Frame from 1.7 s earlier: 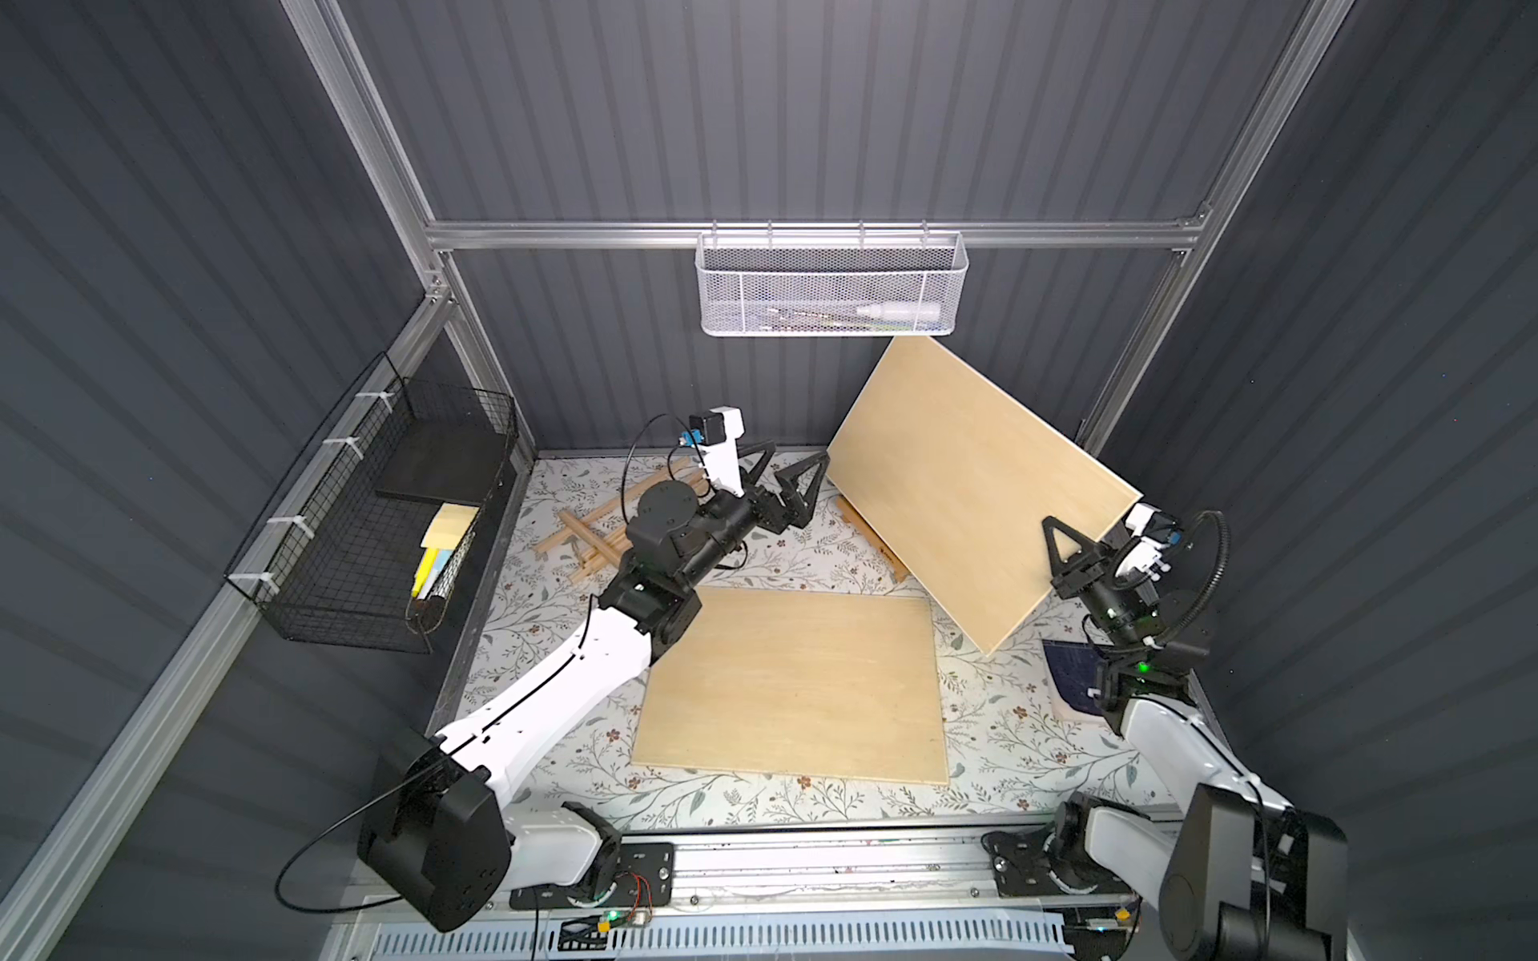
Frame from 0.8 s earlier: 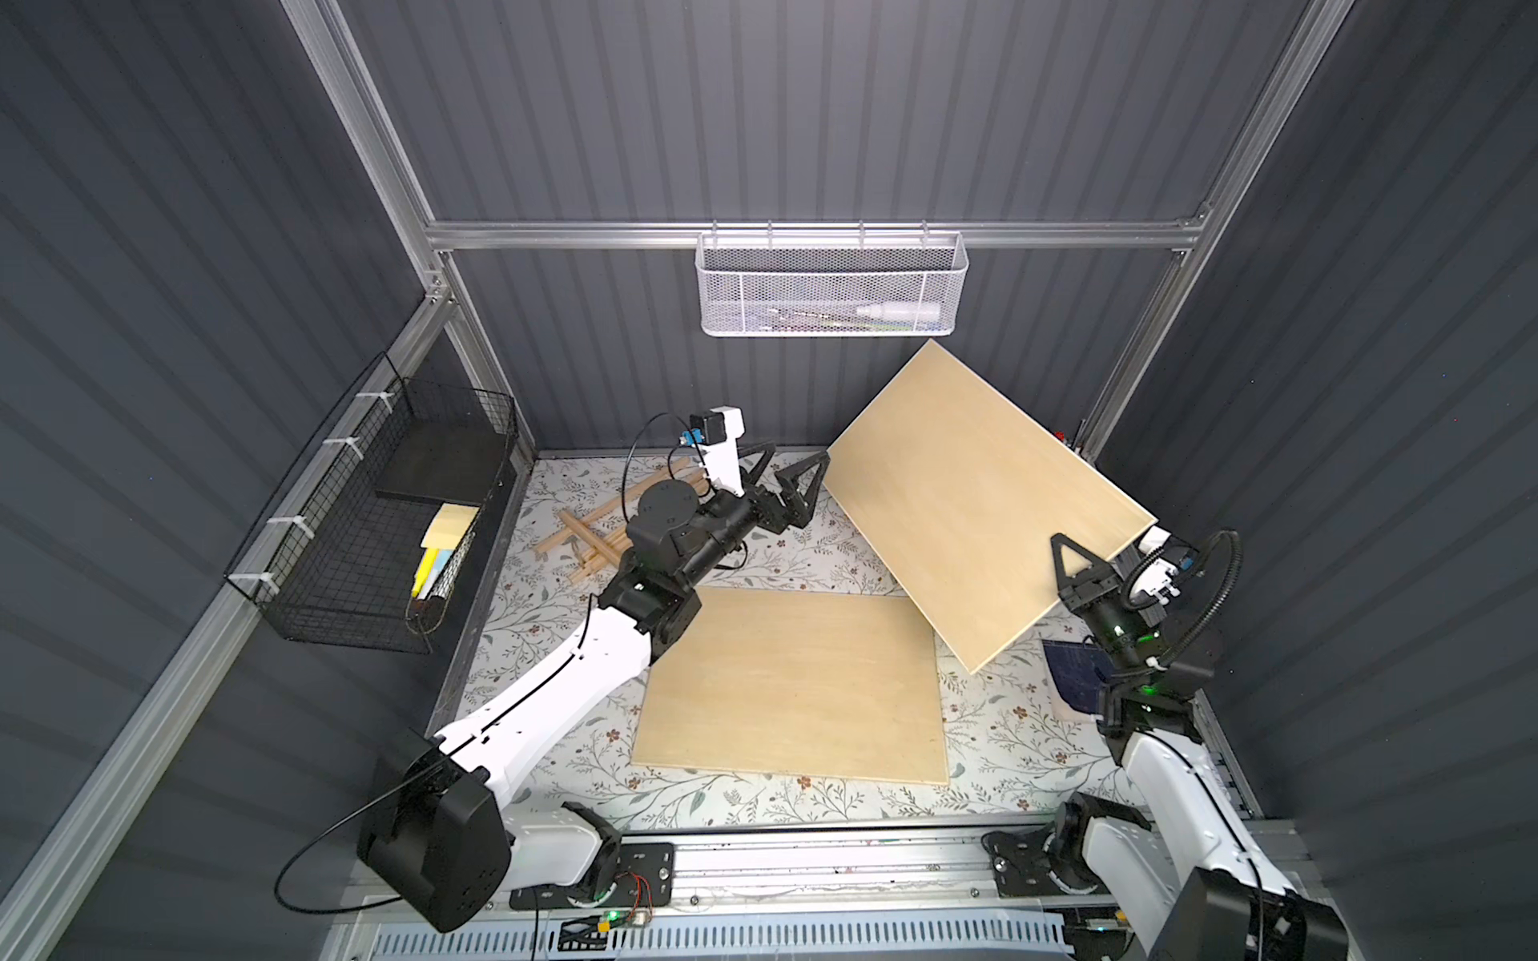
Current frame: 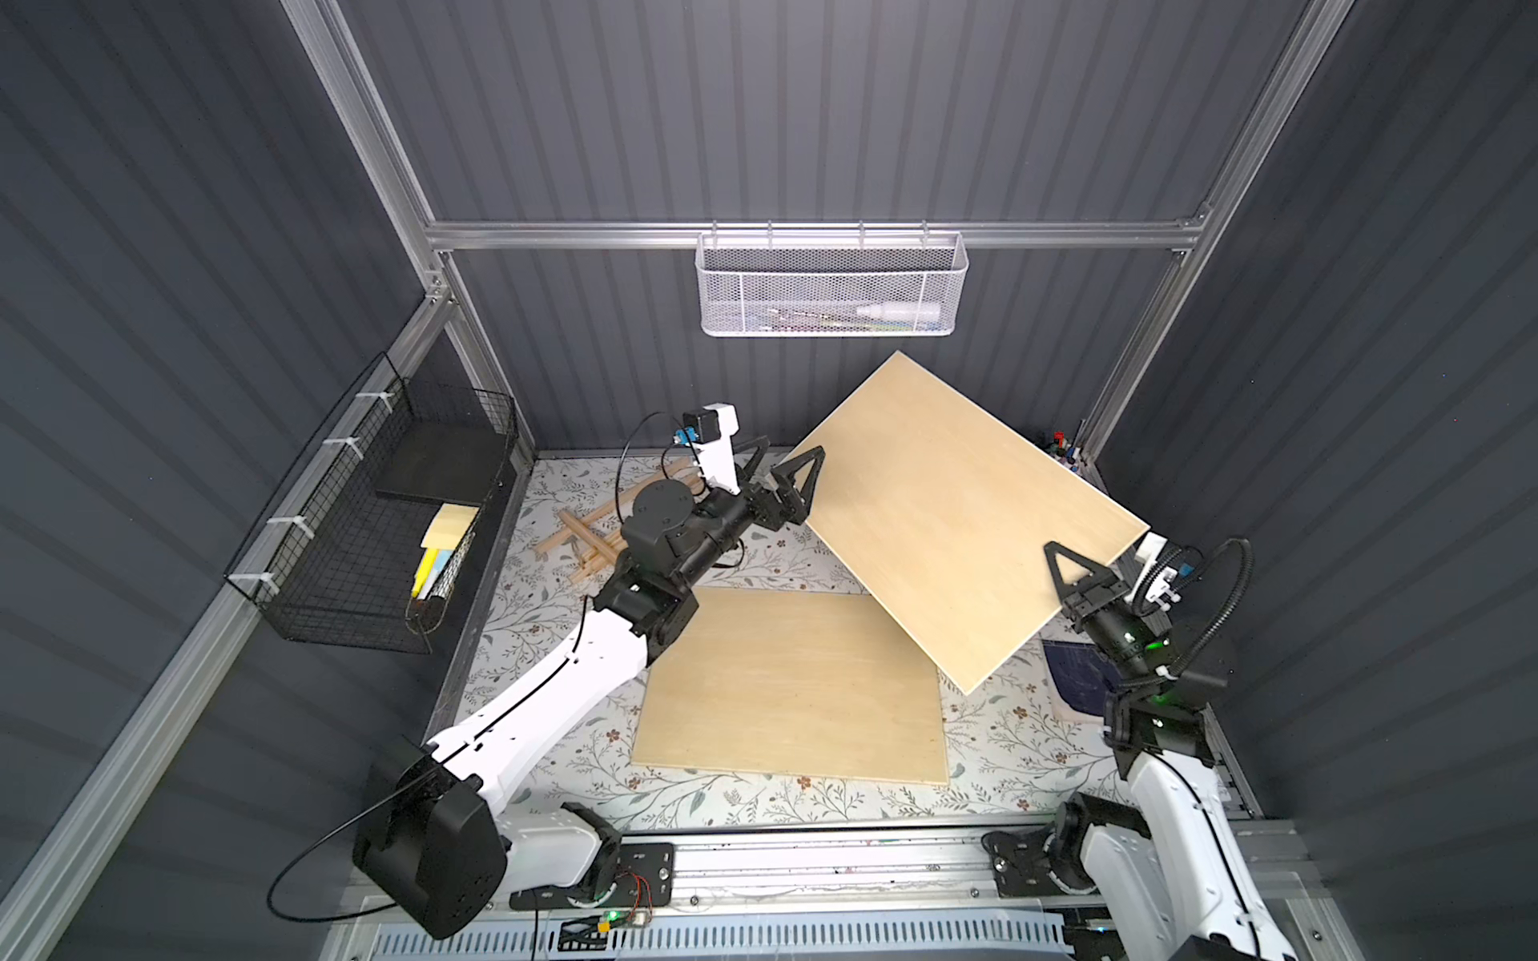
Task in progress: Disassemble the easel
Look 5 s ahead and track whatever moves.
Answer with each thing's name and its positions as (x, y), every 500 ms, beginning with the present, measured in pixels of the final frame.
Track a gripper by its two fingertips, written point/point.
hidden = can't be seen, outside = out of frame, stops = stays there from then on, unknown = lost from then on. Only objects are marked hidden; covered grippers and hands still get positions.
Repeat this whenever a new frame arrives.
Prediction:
light plywood board: (949, 507) (879, 568) (830, 618) (803, 658) (793, 674) stops
robot's right gripper: (1050, 544)/(1050, 547) (975, 554)/(974, 557) (922, 578)/(921, 582) (908, 620)/(908, 623) (894, 637)/(895, 641) (893, 637)/(894, 641) (897, 643)/(900, 650) (906, 643)/(912, 653) (907, 629)/(916, 644) (937, 598)/(965, 630) (987, 592)/(1023, 625)

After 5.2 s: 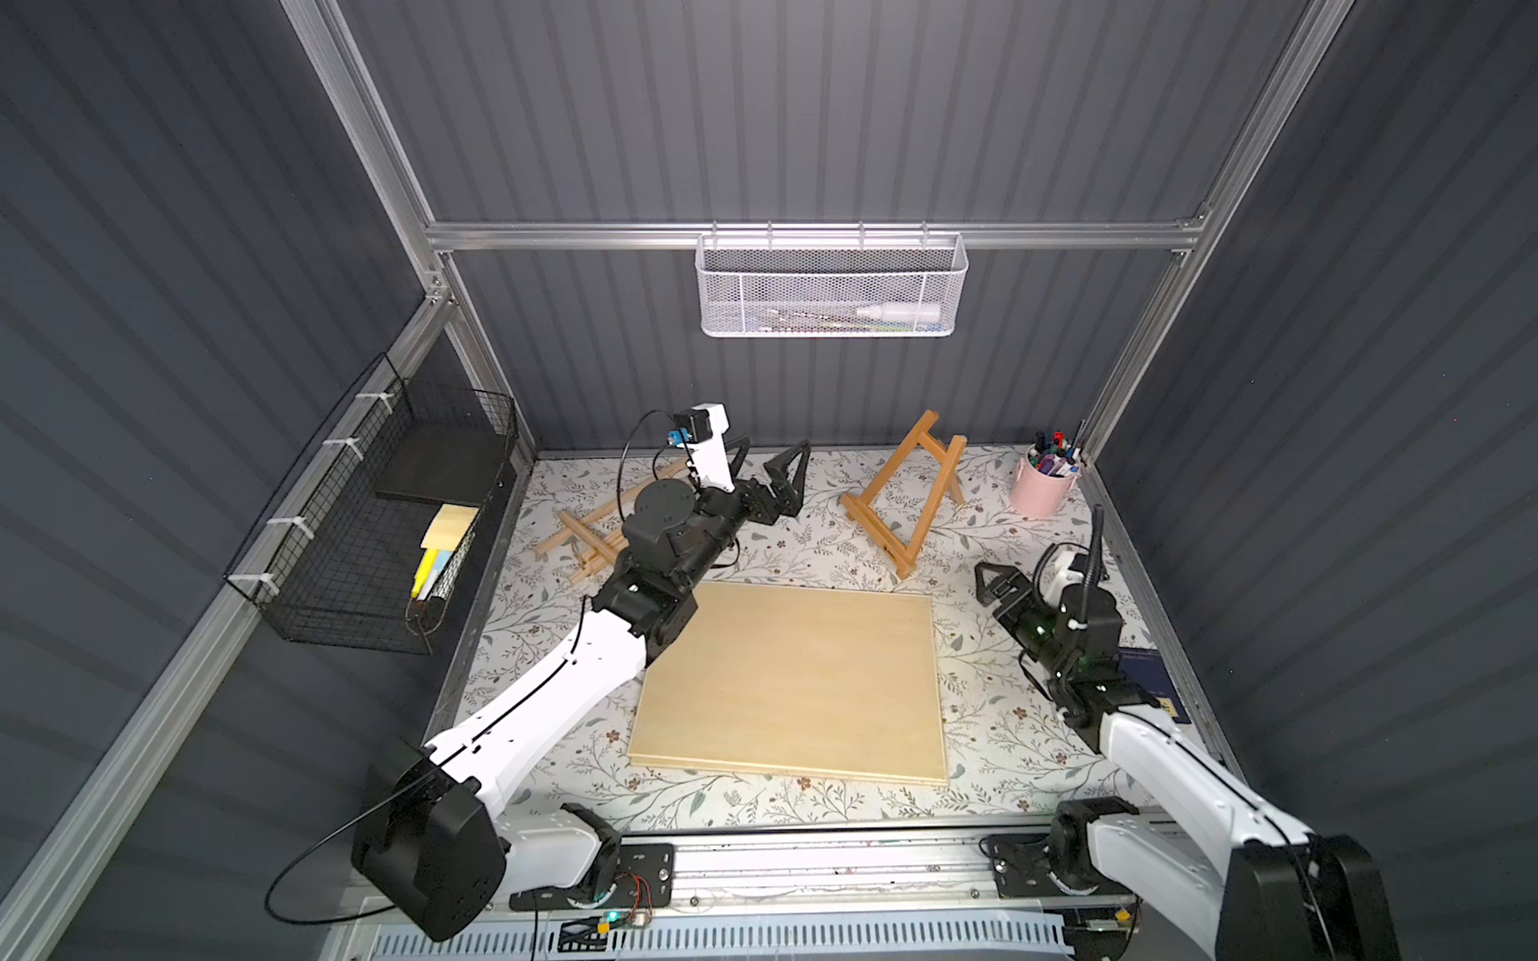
small wooden A-frame easel: (908, 495) (908, 495) (908, 495) (915, 478) (902, 476) (886, 487) (895, 515) (911, 529) (914, 532) (911, 532) (899, 525)
robot's right gripper: (980, 565)/(1011, 598) (948, 491)/(977, 515) (922, 489)/(944, 500) (925, 480)/(932, 482) (923, 481)/(926, 484) (901, 477)/(900, 482) (919, 517)/(918, 522) (935, 532)/(935, 538) (934, 532)/(936, 551) (921, 523)/(935, 555) (898, 517)/(922, 546)

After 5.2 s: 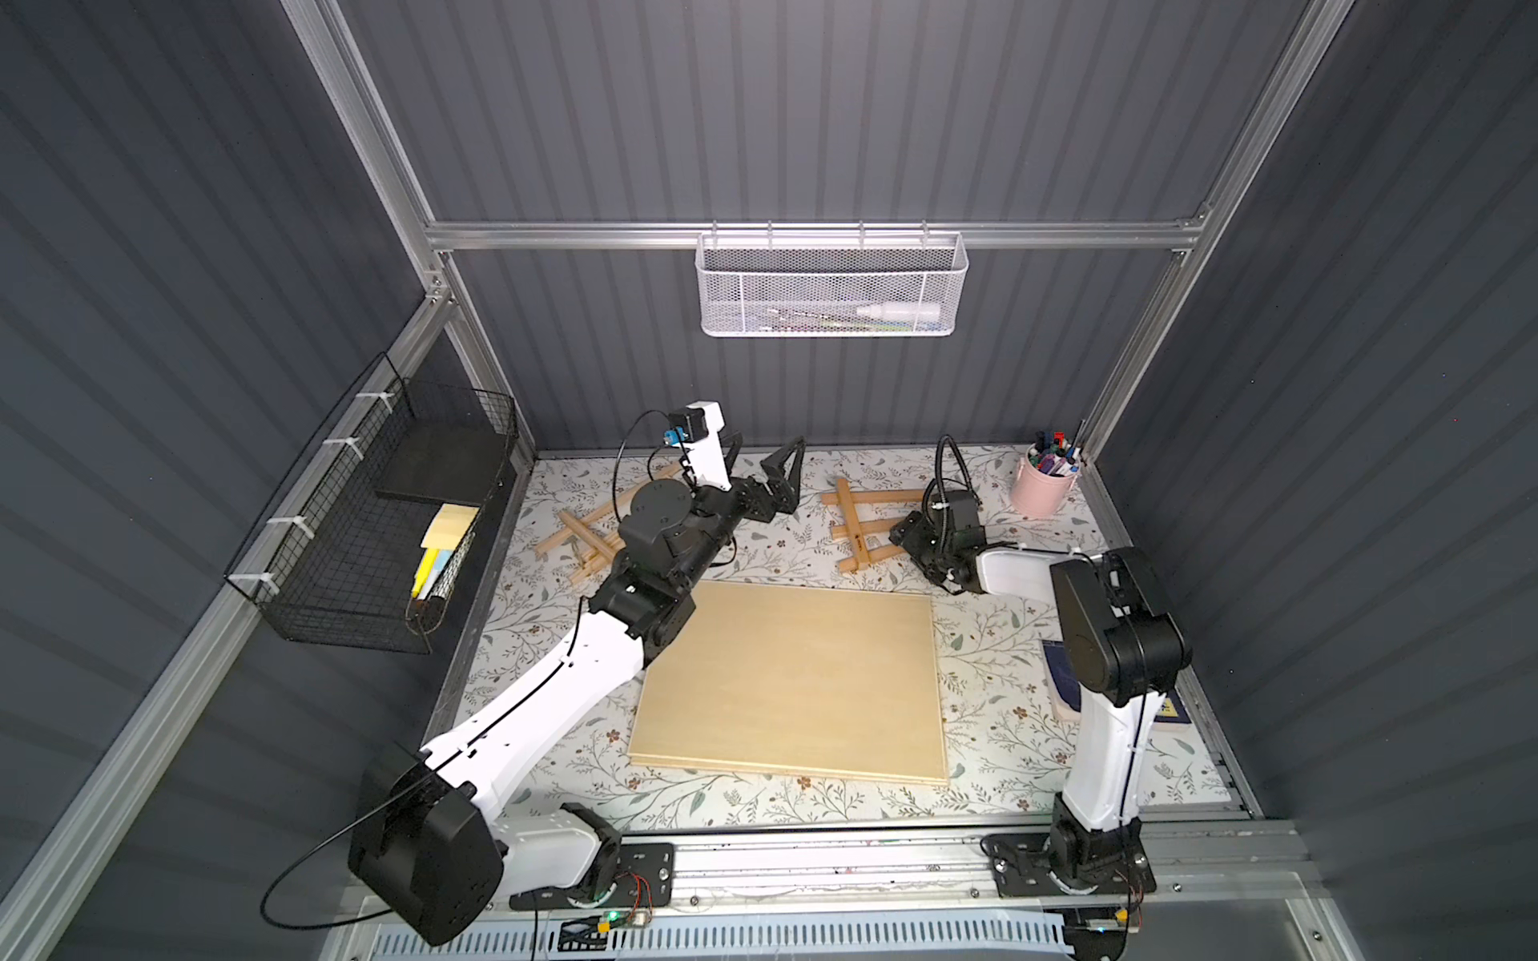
robot's left gripper: (742, 435)/(802, 441) (742, 435)/(802, 441) (661, 420)/(728, 413) (616, 470)/(687, 455) (606, 499)/(671, 481) (576, 528)/(639, 513) (579, 536)/(644, 525) stops
robot's right gripper: (894, 529)/(922, 556) (915, 530)/(946, 560) (965, 511)/(1010, 544) (1001, 555)/(1064, 579) (1000, 598)/(1068, 610) (967, 581)/(1031, 582) (975, 576)/(1039, 578) (993, 572)/(1058, 582) (1004, 567)/(1067, 580) stops

